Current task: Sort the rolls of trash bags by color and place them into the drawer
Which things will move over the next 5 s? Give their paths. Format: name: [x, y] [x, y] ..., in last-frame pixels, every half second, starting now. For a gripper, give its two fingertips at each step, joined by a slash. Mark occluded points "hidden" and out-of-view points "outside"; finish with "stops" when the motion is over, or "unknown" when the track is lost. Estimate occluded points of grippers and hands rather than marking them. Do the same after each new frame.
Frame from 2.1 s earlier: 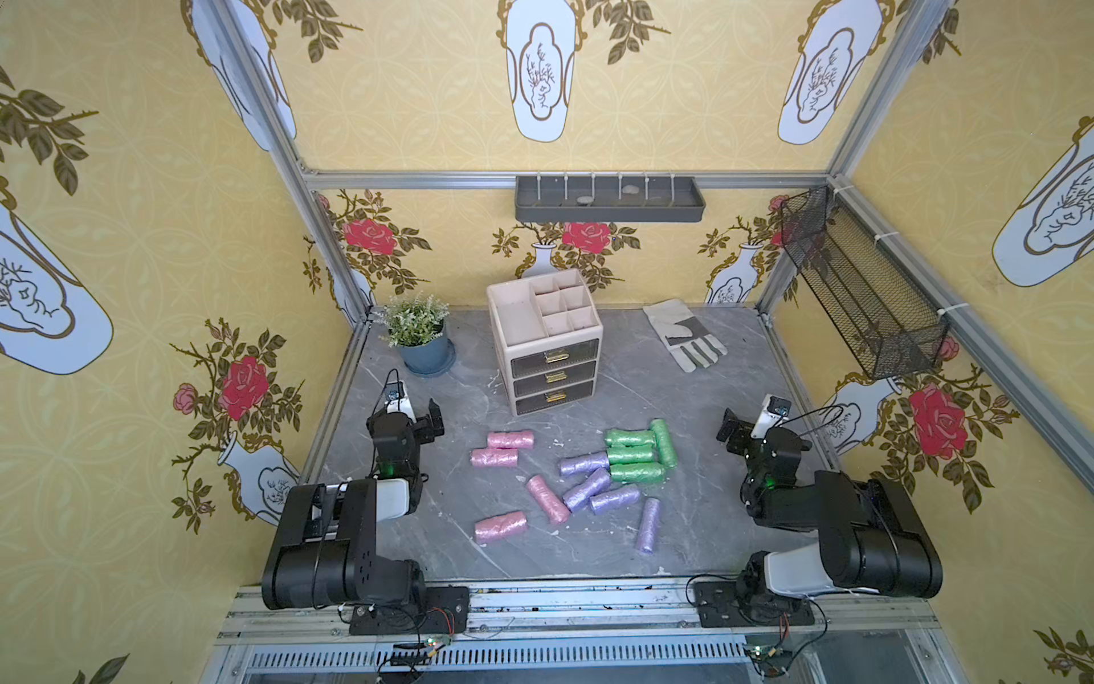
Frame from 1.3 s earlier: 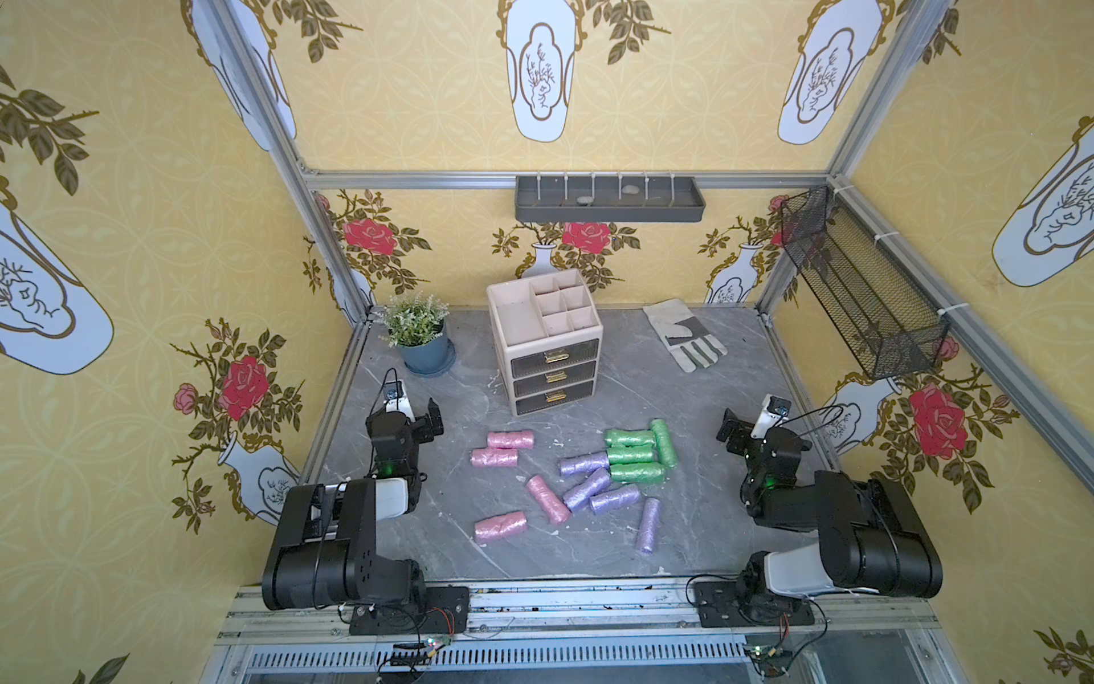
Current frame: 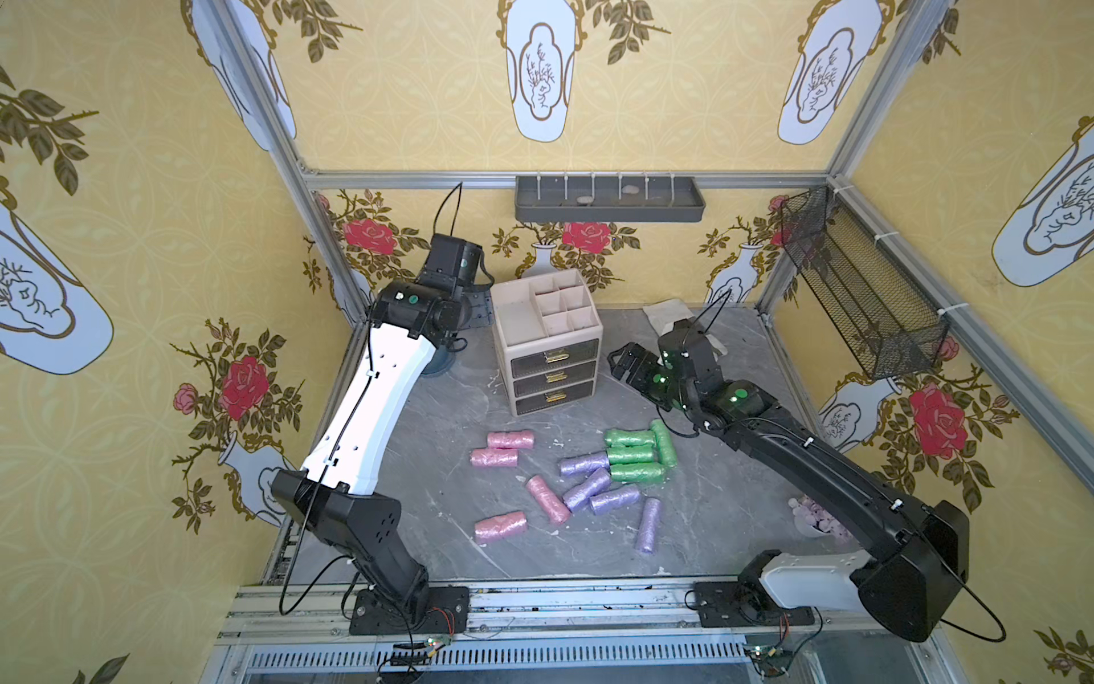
robot's left gripper: [443, 312]/[481, 306] [466, 317]/[497, 311] [482, 319]/[504, 314] [493, 318]/[500, 316] [495, 317]/[498, 316] [493, 316]/[496, 315] [496, 312]/[499, 312] [498, 309]/[501, 308] [501, 321]/[512, 319] [505, 325]/[512, 324] [513, 325]/[516, 324]
robot's right gripper: [611, 356]/[643, 378] [592, 381]/[622, 403] [578, 389]/[595, 403] [557, 366]/[568, 377] [561, 351]/[567, 362] [553, 347]/[555, 356] [556, 345]/[556, 348] [558, 340]/[559, 344] [558, 342]/[559, 346] stops

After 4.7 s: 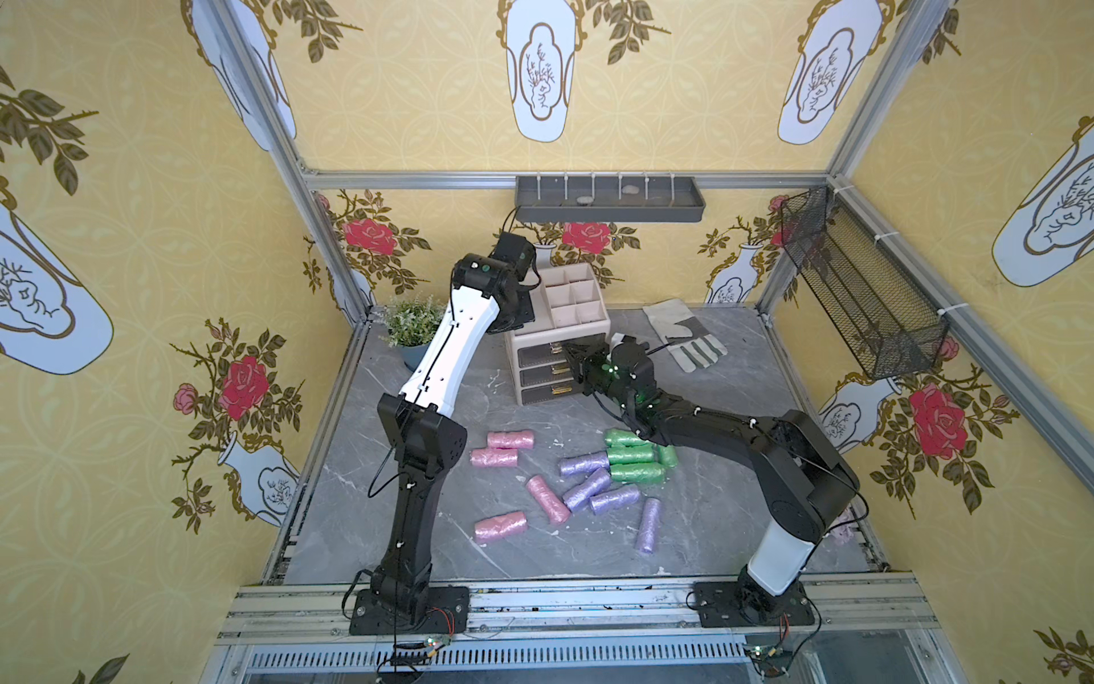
translucent gray drawer with gold handle: [557, 332] [559, 333] [560, 336] [561, 346] [562, 360] [564, 372] [568, 380] stops
robot's left gripper: [511, 324]/[514, 324] [512, 325]/[515, 324] [512, 324]/[515, 324] [513, 325]/[516, 324] [514, 325]/[517, 324] [514, 325]/[517, 324] [516, 325]/[519, 325] [517, 324]/[520, 323] [516, 324]/[522, 322] [499, 311]/[528, 305] [452, 359]/[485, 355]
robot's right gripper: [563, 346]/[563, 349] [564, 348]/[564, 352] [563, 351]/[563, 354] [563, 363]/[564, 366] [566, 378]/[567, 381] [568, 392]/[568, 395] [572, 403]/[572, 407] [589, 418]/[589, 420] [589, 409]/[595, 424] [624, 395]/[635, 420] [670, 410]/[696, 436]

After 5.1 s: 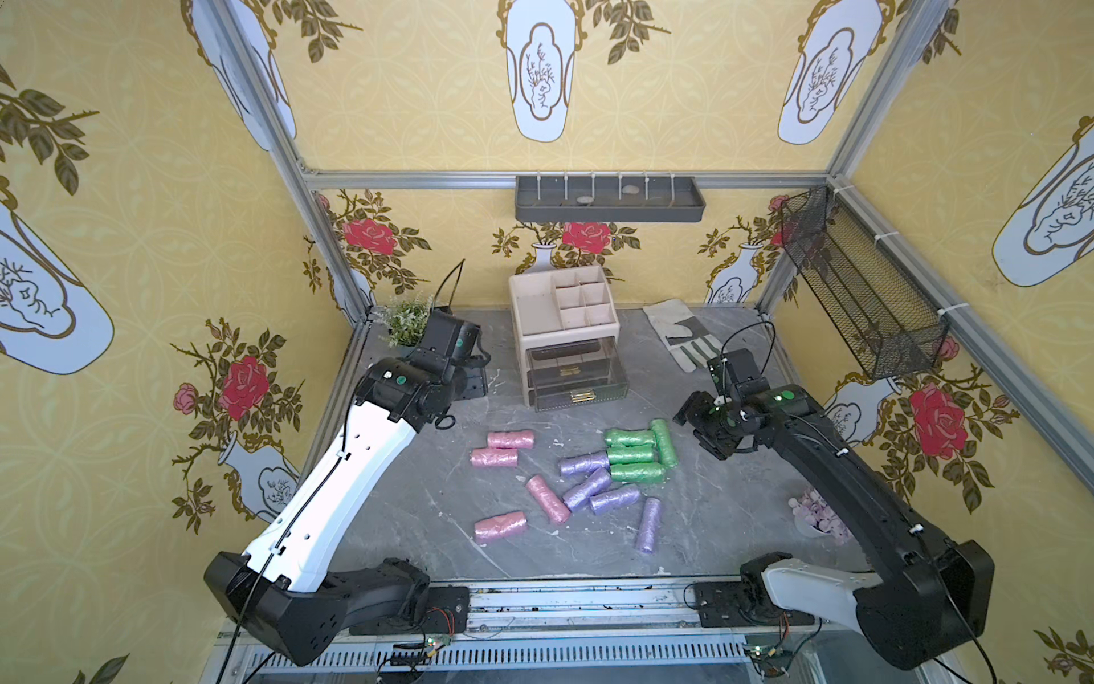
green trash bag roll: [663, 443] [663, 443] [663, 444] [666, 446] [674, 449] [679, 444] [681, 449] [681, 448] [644, 413] [605, 379] [598, 370]
robot's left gripper: [444, 377]/[477, 373] [434, 418]/[462, 411] [435, 424]/[462, 416] [433, 423]/[459, 415] stops
robot's right gripper: [675, 419]/[699, 441] [666, 419]/[684, 431] [656, 429]/[675, 439] [661, 440]/[679, 448] [663, 444]/[683, 454] [675, 438]/[684, 444] [677, 451]/[684, 455] [673, 455]/[683, 461] [649, 399]/[658, 403] [584, 378]/[592, 385] [579, 347]/[584, 357]

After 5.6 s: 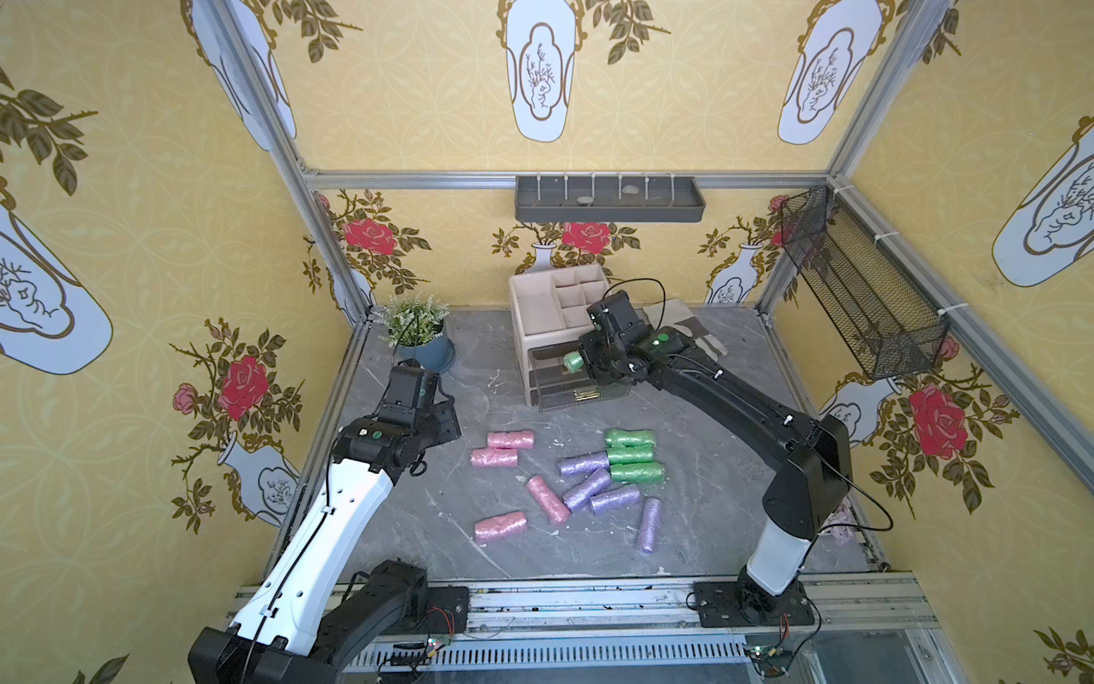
robot's right gripper: [582, 349]/[586, 359] [578, 341]/[584, 357] [573, 334]/[580, 350] [591, 343]/[605, 361] [668, 420]/[683, 438] [653, 456]/[665, 476] [640, 457]/[649, 475] [634, 459]/[641, 475] [632, 465]/[639, 483] [632, 467]/[638, 481] [641, 466]/[645, 477]

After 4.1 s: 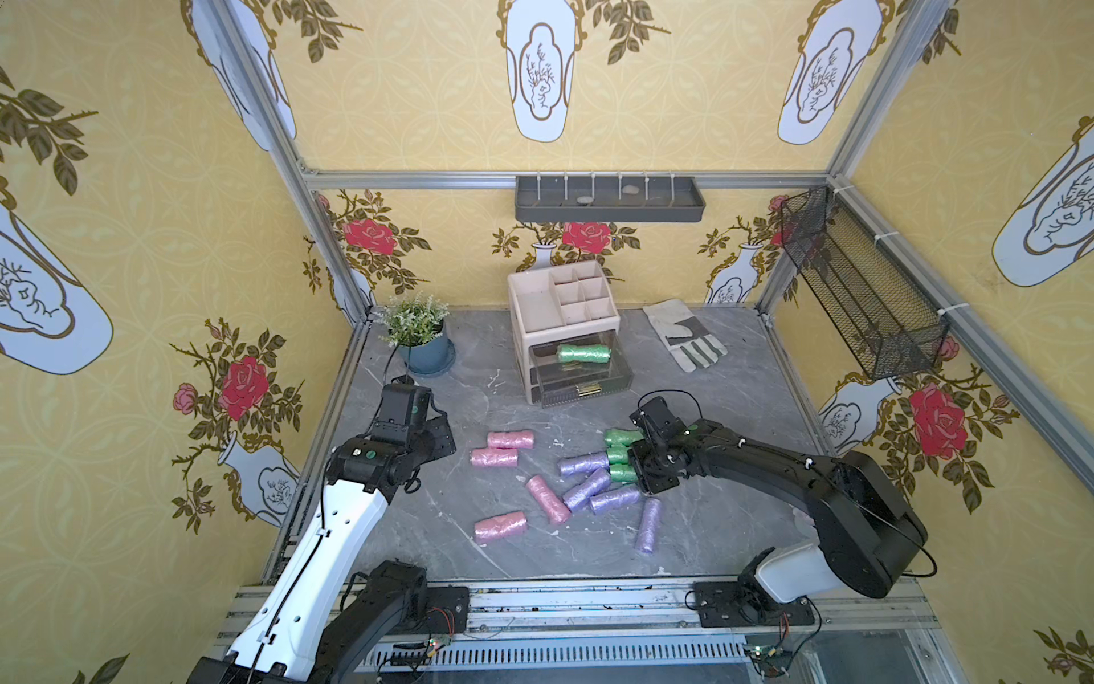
green trash bag roll: [638, 472] [639, 473] [650, 474] [677, 447] [664, 388] [590, 342] [576, 352] [584, 360] stops
robot's right gripper: [631, 465]/[638, 483] [634, 467]/[639, 481] [645, 466]/[649, 476] [685, 452]/[689, 464] [665, 363]/[669, 374] [589, 330]/[593, 340] [575, 346]/[579, 357] [583, 355]/[588, 366] [585, 350]/[592, 368] [582, 340]/[593, 367] [578, 333]/[591, 363]

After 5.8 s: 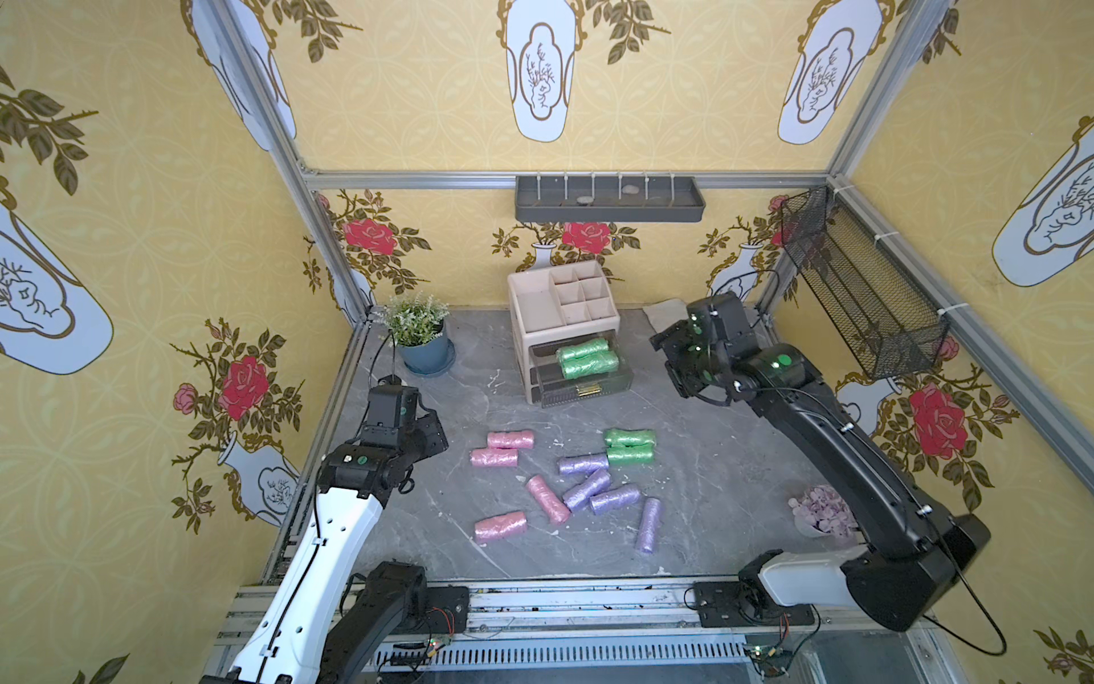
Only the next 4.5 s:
green trash bag roll: [631, 455] [631, 455] [631, 455] [631, 455] [631, 455] [631, 455] [631, 455] [635, 456] [667, 428] [707, 389]
robot's right gripper: [652, 339]/[669, 369] [694, 406]/[706, 431] [663, 429]/[674, 453] [634, 445]/[644, 468] [629, 445]/[636, 466] [626, 446]/[633, 469] [628, 448]/[633, 468] [632, 452]/[636, 466] [654, 452]/[656, 465] [716, 395]/[718, 408]

